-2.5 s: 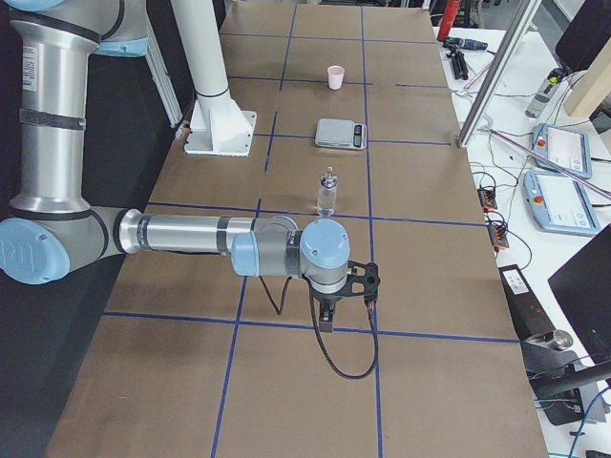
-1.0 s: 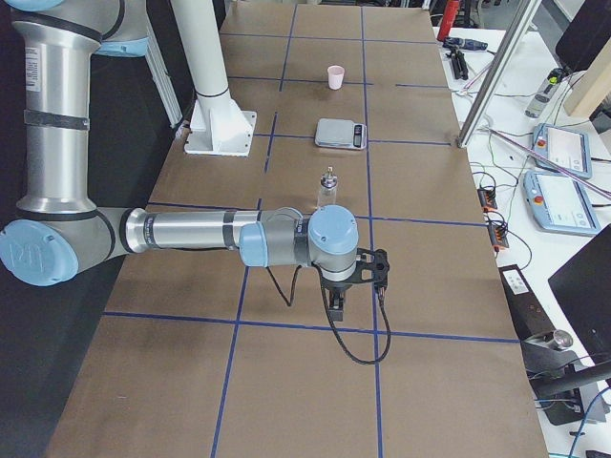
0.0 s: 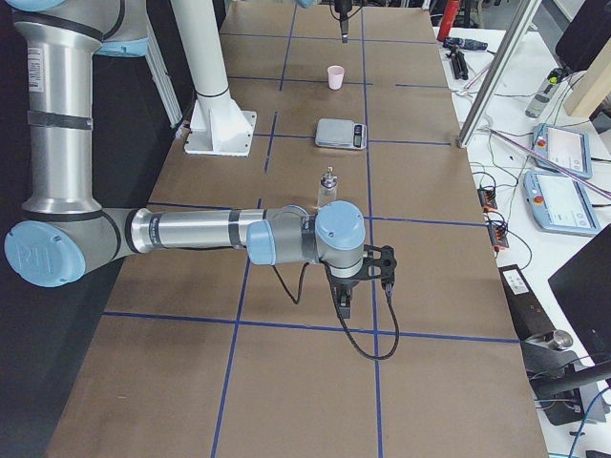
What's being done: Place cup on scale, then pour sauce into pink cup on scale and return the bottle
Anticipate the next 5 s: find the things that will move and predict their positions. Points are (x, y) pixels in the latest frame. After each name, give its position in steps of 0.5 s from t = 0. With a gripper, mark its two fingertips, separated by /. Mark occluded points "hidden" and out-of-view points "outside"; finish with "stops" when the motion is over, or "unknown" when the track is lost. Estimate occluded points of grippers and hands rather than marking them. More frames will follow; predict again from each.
pink cup: (335, 77) (335, 77) (335, 77) (335, 77) (336, 74) (337, 67) (339, 68) (342, 81) (339, 106) (337, 119) (336, 119)
robot's left gripper: (343, 36)/(344, 44) (338, 51)/(340, 59) (335, 58)/(336, 67) (335, 62)/(336, 71) (335, 68)/(336, 72) (335, 64)/(335, 64) (341, 52)/(341, 53) (340, 75)/(340, 75) (336, 104)/(337, 105) (334, 111)/(335, 112) (333, 110)/(335, 113)
robot's right gripper: (346, 276)/(345, 310) (347, 275)/(346, 309) (349, 273)/(347, 307) (349, 271)/(348, 305) (349, 271)/(348, 305) (349, 271)/(348, 305) (350, 266)/(349, 300) (350, 264)/(349, 298) (350, 262)/(349, 296) (351, 260)/(350, 294) (352, 256)/(352, 290)

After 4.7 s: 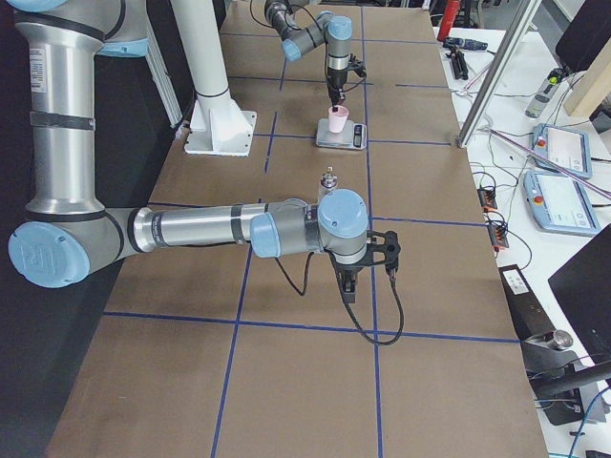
robot's left gripper: (334, 111)/(335, 112) (332, 107)/(336, 113) (334, 83)/(341, 93) (339, 58)/(343, 67) (338, 40)/(340, 49) (341, 33)/(341, 43) (340, 30)/(337, 41) (344, 20)/(335, 32) (350, 8)/(339, 20) (355, 4)/(343, 17) (355, 4)/(343, 17)
robot's right gripper: (351, 260)/(350, 294) (353, 250)/(353, 284) (337, 213)/(336, 245) (305, 161)/(299, 189) (301, 149)/(293, 172) (298, 154)/(290, 175) (299, 164)/(293, 184) (305, 174)/(301, 193) (308, 184)/(305, 204) (309, 188)/(307, 206) (313, 191)/(311, 209)

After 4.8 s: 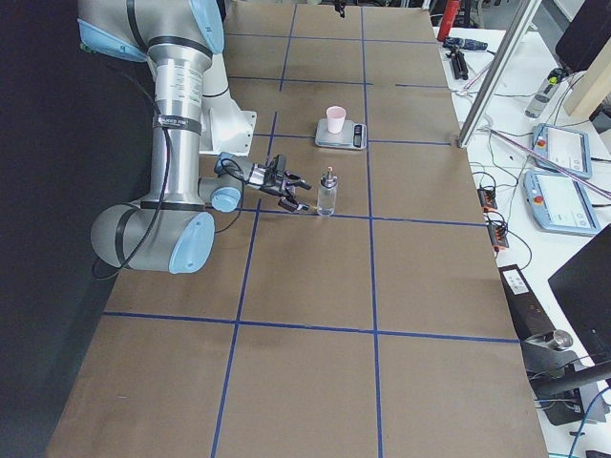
clear glass sauce bottle: (327, 195) (327, 195) (327, 195) (327, 195) (327, 195) (327, 195) (328, 195) (330, 191) (339, 171) (344, 156) (349, 141)
robot's left gripper: (355, 4)/(343, 17) (355, 4)/(343, 17) (356, 4)/(343, 16) (356, 3)/(344, 15) (357, 1)/(345, 14) (358, 1)/(346, 14) (358, 1)/(346, 14) (358, 1)/(346, 14) outside/(347, 13) outside/(347, 11) outside/(351, 3)
robot's right gripper: (311, 189)/(309, 208) (317, 192)/(314, 210) (321, 191)/(319, 209) (325, 191)/(323, 209) (327, 193)/(325, 210) (331, 192)/(328, 209) (333, 192)/(331, 208) (337, 193)/(335, 206) (347, 173)/(347, 185) (352, 149)/(353, 161) (354, 142)/(358, 150)

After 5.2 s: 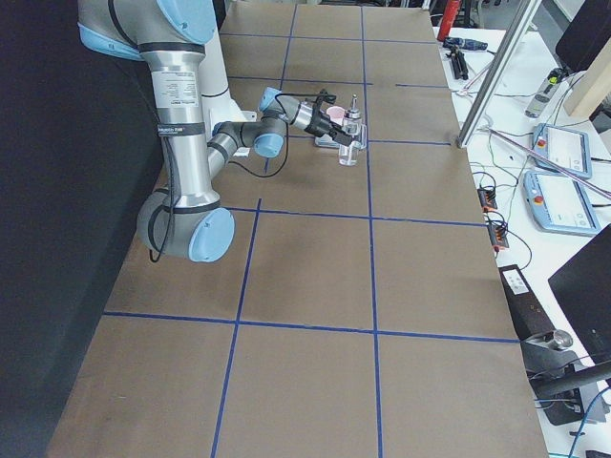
clear glass sauce bottle: (350, 135) (355, 129) (355, 124) (353, 122) stops
robot's right gripper: (357, 140)/(361, 146) (362, 132)/(366, 135) (362, 134)/(367, 135) (360, 128)/(364, 125) (356, 131)/(361, 124) (356, 131)/(361, 122) (357, 134)/(362, 123) (357, 135)/(361, 124) (356, 134)/(360, 121) stops

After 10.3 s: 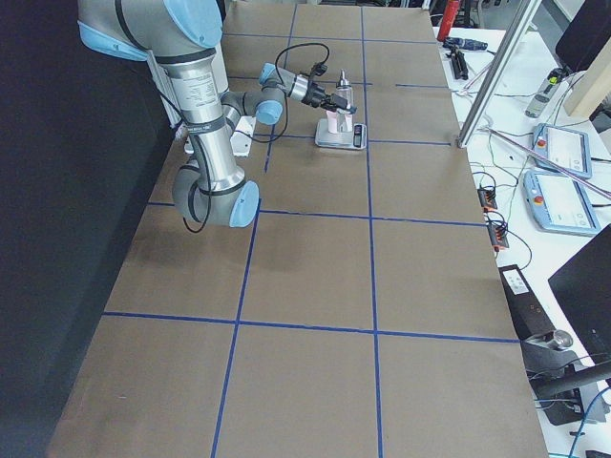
clear glass sauce bottle: (345, 104) (348, 125) (352, 145) (353, 161) (354, 172) (352, 181) (350, 187) (347, 190) (345, 193) stops
robot's right gripper: (350, 113)/(356, 111) (353, 131)/(358, 136) (360, 151)/(360, 160) (360, 162)/(358, 174) (362, 169)/(360, 182) (363, 184)/(361, 197) (357, 188)/(355, 201) (355, 190)/(353, 203) (354, 193)/(352, 206) stops

